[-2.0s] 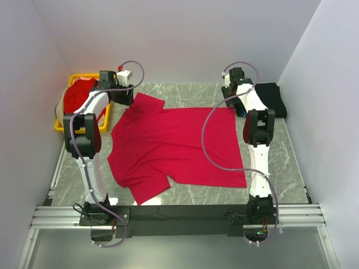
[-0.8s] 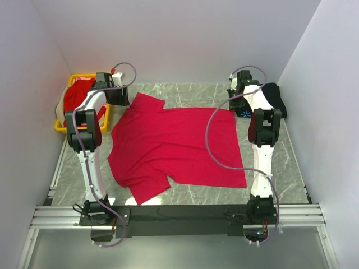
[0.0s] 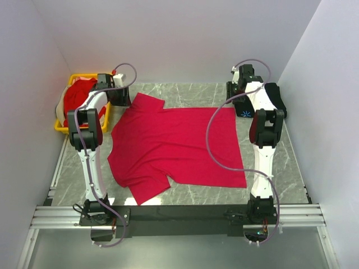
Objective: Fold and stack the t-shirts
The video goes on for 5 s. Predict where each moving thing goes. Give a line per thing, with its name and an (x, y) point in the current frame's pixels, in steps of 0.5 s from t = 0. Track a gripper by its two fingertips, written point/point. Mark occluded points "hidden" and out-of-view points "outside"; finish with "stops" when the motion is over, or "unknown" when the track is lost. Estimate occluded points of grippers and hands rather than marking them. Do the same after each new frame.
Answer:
red t-shirt: (173, 147) (173, 147) (173, 147) (173, 147) (173, 146) (173, 142) (173, 138) (174, 141) (174, 147) stops
robot's left gripper: (124, 104)/(131, 105) (124, 104)/(132, 105) (124, 104)/(132, 105) (129, 105)/(135, 105) (135, 104)/(135, 104) (130, 98)/(130, 98) (128, 89)/(128, 89) (128, 101)/(128, 101) (127, 115)/(127, 115) (128, 129)/(128, 129) (127, 129)/(127, 129)
robot's right gripper: (226, 103)/(232, 103) (229, 107)/(235, 108) (231, 109)/(231, 109) (229, 108)/(229, 108) (229, 105)/(229, 105) (232, 99)/(232, 99) (234, 90)/(234, 90) (234, 95)/(234, 95) (235, 106)/(235, 106) (235, 114)/(235, 114) (235, 119)/(235, 119)

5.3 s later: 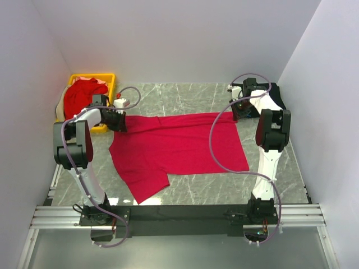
robot's left gripper: (126, 130)/(127, 131) (120, 104)/(126, 106) (129, 114)/(135, 115) (133, 118)/(133, 118) (133, 117)/(133, 117) (133, 142)/(133, 142) (134, 149)/(136, 154) (132, 129)/(135, 134) (124, 118)/(129, 120) stops
robot's right gripper: (234, 120)/(236, 120) (232, 111)/(237, 109) (223, 117)/(229, 113) (224, 117)/(230, 113) (226, 119)/(232, 115) (232, 119)/(237, 116) (232, 119)/(236, 117) (229, 126)/(234, 123) (232, 125)/(232, 125) (226, 109)/(232, 105) (223, 116)/(226, 113)

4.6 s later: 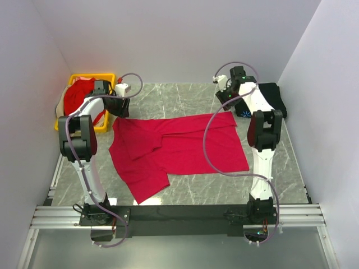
red t-shirt: (174, 150) (175, 147) (175, 144) (174, 140) stops
robot's left gripper: (122, 112)/(129, 116) (123, 117)/(129, 120) (125, 113)/(125, 113) (121, 101)/(128, 104) (124, 123)/(128, 126) (123, 151)/(124, 152) (115, 152)/(119, 155) (115, 150)/(120, 158) (116, 155)/(120, 162) (116, 156)/(121, 163) (121, 159)/(124, 165)
robot's right gripper: (224, 110)/(229, 106) (225, 116)/(226, 114) (229, 110)/(229, 110) (225, 109)/(231, 105) (228, 129)/(231, 127) (231, 152)/(233, 150) (232, 153)/(237, 150) (240, 166)/(244, 161) (242, 170)/(246, 164) (239, 169)/(242, 163) (241, 166)/(241, 166)

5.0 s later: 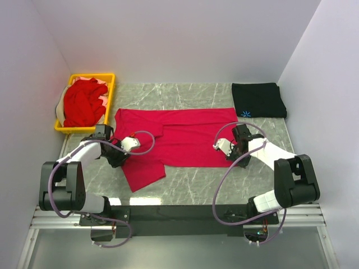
robot's left gripper: (121, 160)/(124, 165) (119, 171)/(119, 171) (116, 157)/(116, 157) (118, 143)/(118, 143) (117, 140)/(120, 143) (122, 144)/(126, 151) (133, 160)/(136, 167) (134, 154)/(134, 154) (133, 124)/(133, 124) (131, 117)/(135, 120) (133, 124)/(135, 126)
robot's right gripper: (241, 166)/(241, 166) (243, 166)/(243, 166) (246, 152)/(246, 152) (242, 136)/(242, 136) (238, 135)/(241, 132) (236, 127)/(241, 122) (236, 133)/(241, 128) (237, 131)/(242, 126) (237, 130)/(243, 125) (236, 132)/(242, 126) (233, 132)/(238, 128)

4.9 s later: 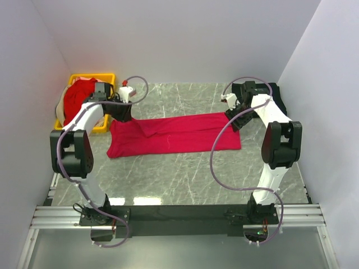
red t-shirt: (173, 134) (173, 134) (173, 134) (173, 134) (173, 134) (173, 134) (173, 134) (173, 134) (176, 140) (180, 149) (177, 143)
robot's left gripper: (129, 118)/(132, 120) (145, 137)/(148, 139) (152, 114)/(156, 116) (123, 108)/(128, 109) (131, 117)/(134, 117) (133, 118)/(133, 118) (138, 140)/(138, 141) (133, 133)/(136, 136) (129, 137)/(137, 139) (135, 140)/(138, 141) (148, 103)/(154, 105)
robot's right gripper: (234, 131)/(239, 127) (233, 132)/(238, 128) (226, 125)/(232, 121) (184, 116)/(189, 111) (192, 121)/(198, 117) (200, 120)/(206, 117) (205, 121)/(210, 118) (212, 114)/(217, 111) (217, 122)/(217, 122) (224, 157)/(224, 157) (212, 160)/(216, 158)

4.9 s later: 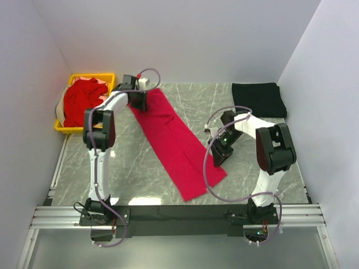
red t-shirt: (178, 144) (175, 142) (177, 142) (173, 142) (172, 134) (171, 134) (170, 134) stops
robot's left gripper: (145, 110)/(147, 110) (150, 99)/(155, 101) (151, 118)/(154, 118) (163, 114)/(166, 115) (162, 108)/(168, 109) (148, 116)/(155, 119) (139, 138)/(144, 145) (145, 171)/(145, 181) (154, 181)/(152, 189) (156, 180)/(156, 182) (154, 186)/(154, 186)
robot's right gripper: (215, 166)/(218, 165) (204, 143)/(205, 142) (196, 161)/(196, 160) (188, 166)/(189, 166) (190, 156)/(192, 155) (187, 159)/(188, 158) (184, 174)/(185, 173) (195, 170)/(196, 165) (197, 186)/(196, 179) (193, 184)/(193, 184) (192, 184)/(192, 184)

